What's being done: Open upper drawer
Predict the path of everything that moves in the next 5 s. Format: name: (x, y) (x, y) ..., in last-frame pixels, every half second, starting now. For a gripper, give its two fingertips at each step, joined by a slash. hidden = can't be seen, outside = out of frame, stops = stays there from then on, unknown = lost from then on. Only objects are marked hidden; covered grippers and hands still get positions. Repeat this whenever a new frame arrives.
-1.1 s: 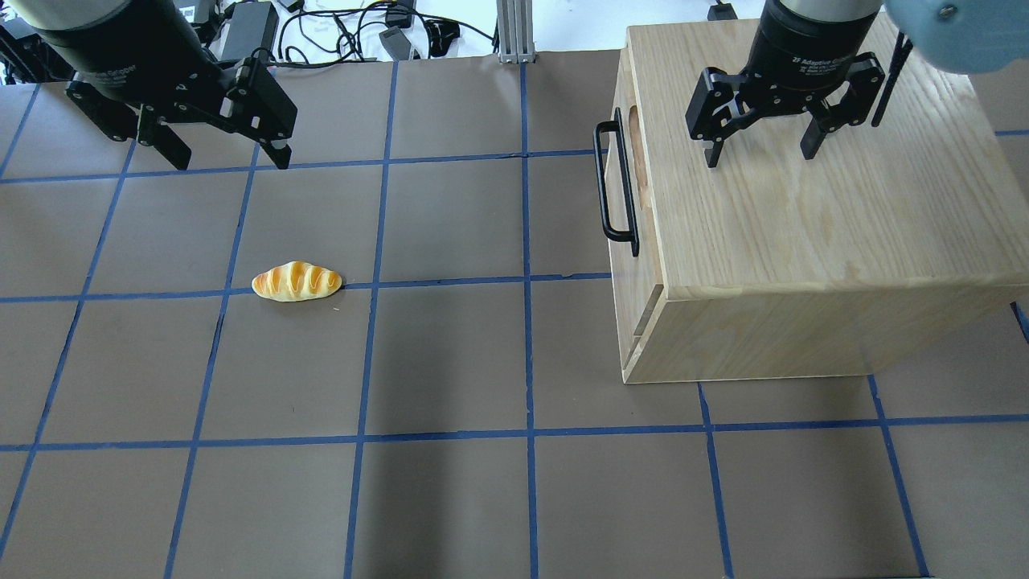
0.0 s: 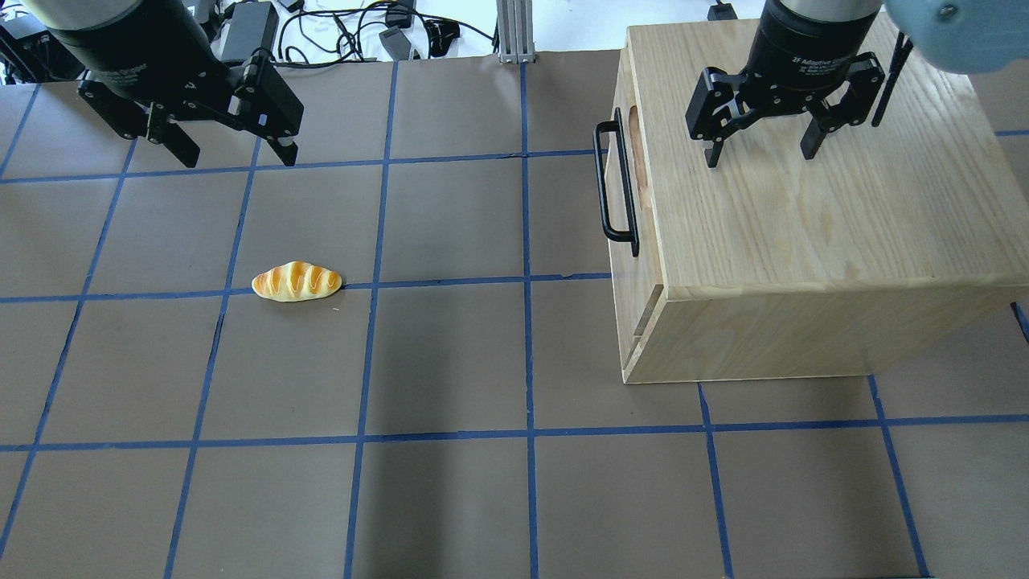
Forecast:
wooden upper drawer with black handle: (752, 188) (752, 188) (752, 188) (752, 188) (752, 188) (752, 188) (752, 188) (752, 188) (752, 188) (748, 188) (725, 189)
robot's left gripper: (200, 160)/(290, 159) (224, 152)/(309, 151) (292, 139)/(369, 129) (424, 139)/(492, 118) (495, 163)/(561, 140) (523, 173)/(588, 148) (539, 186)/(604, 162) (542, 195)/(606, 173) (551, 201)/(616, 182) (537, 199)/(603, 183) (518, 194)/(584, 180)

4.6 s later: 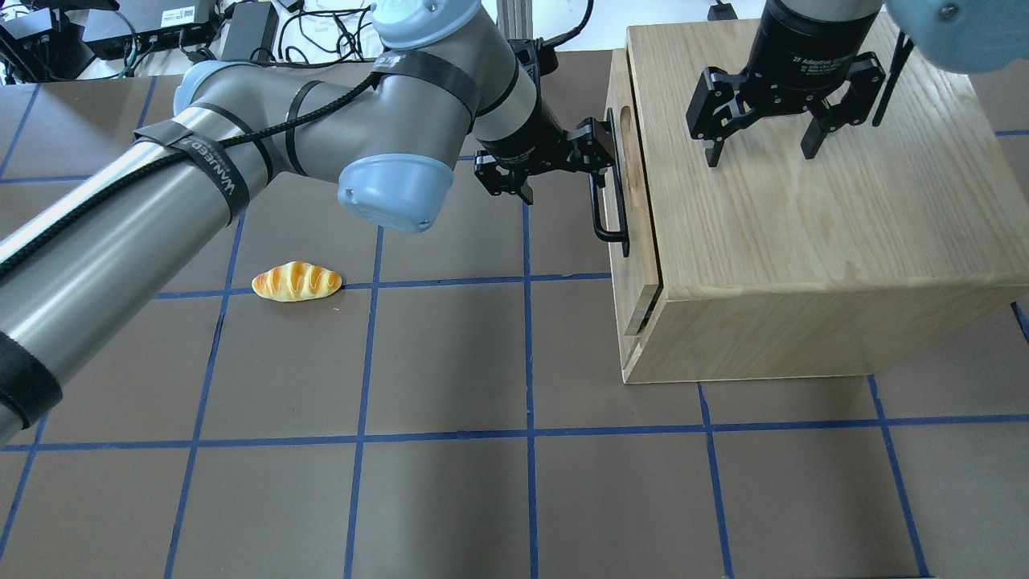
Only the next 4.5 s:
wooden upper drawer with black handle: (744, 188) (722, 189) (697, 190) (665, 192) (633, 194) (609, 195) (589, 196) (568, 198) stops
robot's left gripper: (533, 198)/(599, 183) (515, 192)/(581, 178) (480, 180)/(544, 164) (454, 187)/(517, 172) (426, 189)/(489, 175) (396, 187)/(459, 172) (369, 186)/(431, 169) (338, 181)/(403, 164) (239, 177)/(321, 174) (206, 179)/(297, 180)

